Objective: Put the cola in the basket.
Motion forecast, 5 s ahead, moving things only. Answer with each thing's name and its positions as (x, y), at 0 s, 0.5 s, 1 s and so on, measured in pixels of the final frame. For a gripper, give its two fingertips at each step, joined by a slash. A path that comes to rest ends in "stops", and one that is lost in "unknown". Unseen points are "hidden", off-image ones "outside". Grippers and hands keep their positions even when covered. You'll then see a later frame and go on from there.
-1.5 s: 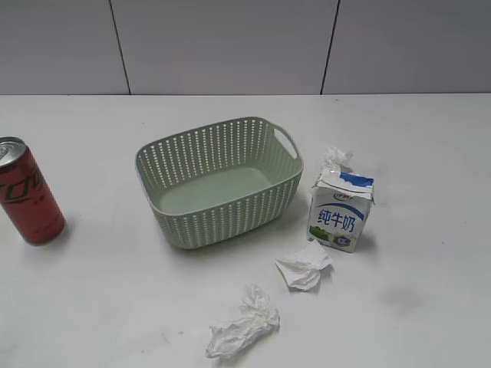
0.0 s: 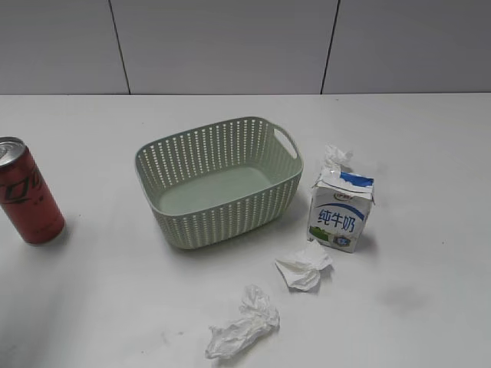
red cola can: (27, 192) (27, 192) (27, 192) (40, 141) (53, 91) (73, 59) (122, 98) (171, 138) (201, 162) (204, 161) (206, 160)
robot's left gripper: outside outside/(0, 162) outside/(17, 171) outside/(17, 176) outside (35, 8)/(78, 23) (154, 95)/(188, 114) (174, 120)/(205, 138) (176, 125)/(207, 143) (166, 81)/(208, 101) (41, 42)/(85, 54)

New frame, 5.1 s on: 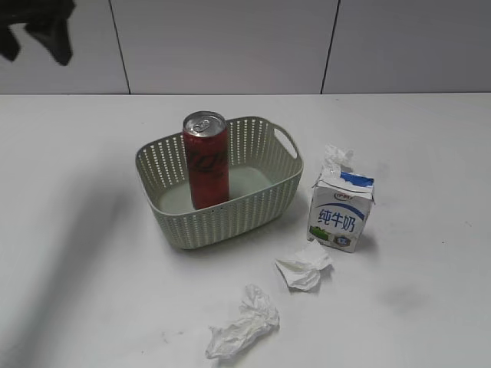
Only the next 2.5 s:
robot's left gripper: (7, 52)/(51, 62) outside outside outside outside outside

